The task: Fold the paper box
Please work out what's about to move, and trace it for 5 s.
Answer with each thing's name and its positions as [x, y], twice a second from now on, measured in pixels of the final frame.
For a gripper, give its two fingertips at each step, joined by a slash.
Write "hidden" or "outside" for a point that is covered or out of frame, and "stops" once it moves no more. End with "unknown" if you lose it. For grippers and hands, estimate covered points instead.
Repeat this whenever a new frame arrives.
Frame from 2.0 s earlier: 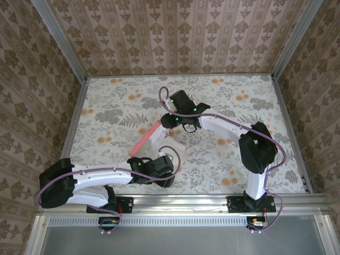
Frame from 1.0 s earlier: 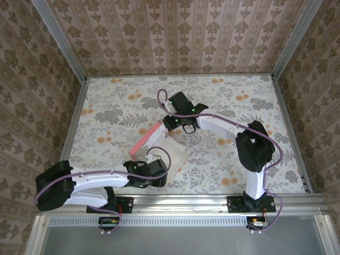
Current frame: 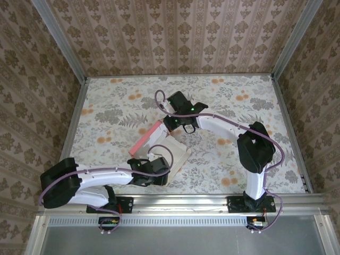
robot's left gripper: [151, 176]/[163, 178] [151, 175]/[164, 177] [152, 175]/[164, 177] [152, 175]/[164, 177] [152, 175]/[164, 177] [157, 167]/[169, 171] [146, 143]/[158, 146] [148, 125]/[159, 125] [158, 122]/[166, 122] [159, 120]/[167, 121] [161, 121]/[168, 122]
robot's right gripper: [166, 123]/[166, 123] [166, 121]/[166, 121] [166, 124]/[167, 123] [168, 128]/[168, 128] [170, 130]/[170, 130] stops

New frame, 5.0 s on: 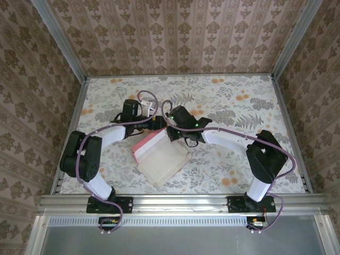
pink paper box: [161, 157] [160, 157] [159, 156] [158, 155] [158, 155] [157, 154] [156, 153] [155, 151] [156, 151] stops
robot's left gripper: [161, 121]/[168, 122] [161, 120]/[167, 121] [162, 121]/[168, 122] [162, 121]/[168, 122] [164, 119]/[168, 120] [165, 120]/[169, 121] [164, 119]/[168, 120] [163, 119]/[168, 119] [163, 119]/[168, 119] [162, 119]/[167, 119] [156, 113]/[163, 113]
robot's right gripper: [169, 132]/[170, 131] [173, 133]/[176, 132] [172, 134]/[175, 131] [168, 134]/[171, 131] [164, 130]/[166, 128] [162, 129]/[164, 127] [161, 127]/[162, 126] [162, 126]/[164, 125] [163, 125]/[165, 125] [164, 125]/[170, 123] [166, 133]/[177, 127]

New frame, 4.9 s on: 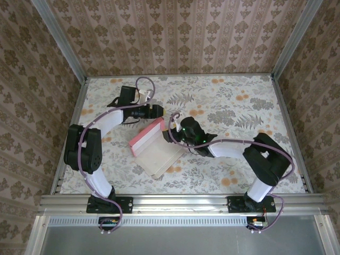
pink paper box: [157, 149] [157, 149] [158, 150] [159, 151] [161, 149] [164, 147] [173, 140] [181, 134] [181, 134] [183, 134] [179, 139]
robot's left gripper: [157, 113]/[164, 113] [153, 112]/[162, 115] [161, 118]/[168, 123] [162, 121]/[166, 124] [162, 121]/[165, 123] [151, 120]/[155, 119] [158, 125]/[160, 122] [158, 122]/[161, 120] [157, 123]/[160, 119] [147, 118]/[153, 115] [151, 115]/[157, 117]
robot's right gripper: [164, 130]/[174, 125] [181, 135]/[196, 129] [192, 138]/[208, 134] [193, 139]/[208, 136] [194, 140]/[209, 138] [198, 140]/[213, 141] [198, 135]/[210, 136] [199, 135]/[208, 134] [200, 135]/[203, 135] [202, 131]/[203, 131] [199, 131]/[199, 131]

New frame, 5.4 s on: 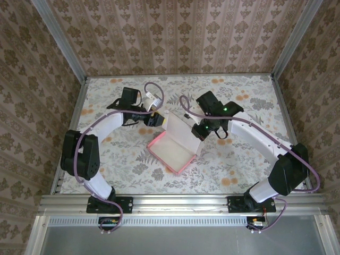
pink paper box: [175, 143] [176, 145] [176, 145] [178, 146] [180, 148] [180, 147] [181, 143] [180, 146] [179, 147] [180, 147] [182, 141]
robot's left gripper: [160, 115]/[165, 120] [160, 118]/[164, 123] [163, 118]/[166, 122] [165, 122]/[166, 123] [164, 127]/[164, 127] [162, 129]/[162, 129] [161, 129]/[161, 130] [161, 129]/[161, 130] [161, 129]/[161, 129] [161, 128]/[161, 128] [163, 125]/[163, 125]
robot's right gripper: [194, 133]/[195, 133] [195, 133]/[195, 132] [195, 132]/[195, 132] [196, 132]/[196, 131] [198, 127]/[204, 123] [202, 139]/[211, 135] [202, 138]/[209, 135] [205, 135]/[212, 133] [204, 137]/[209, 135] [204, 136]/[206, 136] [206, 129]/[206, 129]

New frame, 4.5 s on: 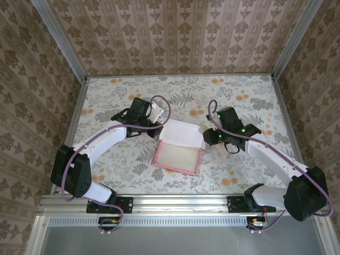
pink paper box: [180, 147] [182, 141] [182, 131] [182, 133] [181, 136] [180, 140] [180, 144] [181, 145] stops
robot's left gripper: [161, 128]/[161, 128] [163, 125]/[163, 125] [163, 116]/[163, 116] [160, 119]/[160, 119] [161, 123]/[161, 123] [161, 129]/[161, 129] [160, 132]/[160, 132] [160, 134]/[160, 134] stops
robot's right gripper: [204, 136]/[206, 136] [206, 129]/[206, 129] [203, 117]/[203, 117] [199, 117]/[200, 117] [201, 124]/[201, 124] [201, 128]/[201, 128] [201, 132]/[201, 132] [201, 135]/[202, 135] [199, 137]/[206, 137] [205, 129]/[213, 128] [198, 127]/[207, 130]

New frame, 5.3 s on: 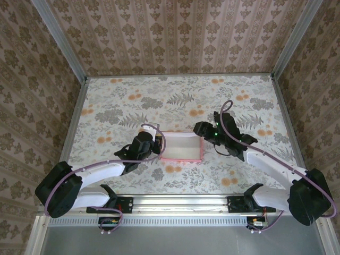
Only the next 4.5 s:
robot's left gripper: [160, 136]/[160, 136] [160, 138]/[160, 138] [160, 139]/[160, 139] [162, 150]/[173, 157] [167, 150]/[177, 156] [154, 155]/[167, 156] [162, 153]/[172, 152] [163, 151]/[172, 151] [162, 151]/[171, 150] [158, 153]/[168, 152]
robot's right gripper: [195, 128]/[203, 132] [195, 128]/[202, 133] [199, 132]/[203, 135] [201, 136]/[205, 139] [201, 137]/[205, 140] [200, 138]/[207, 142] [199, 138]/[204, 139] [199, 140]/[203, 141] [199, 145]/[203, 146] [199, 147]/[204, 148]

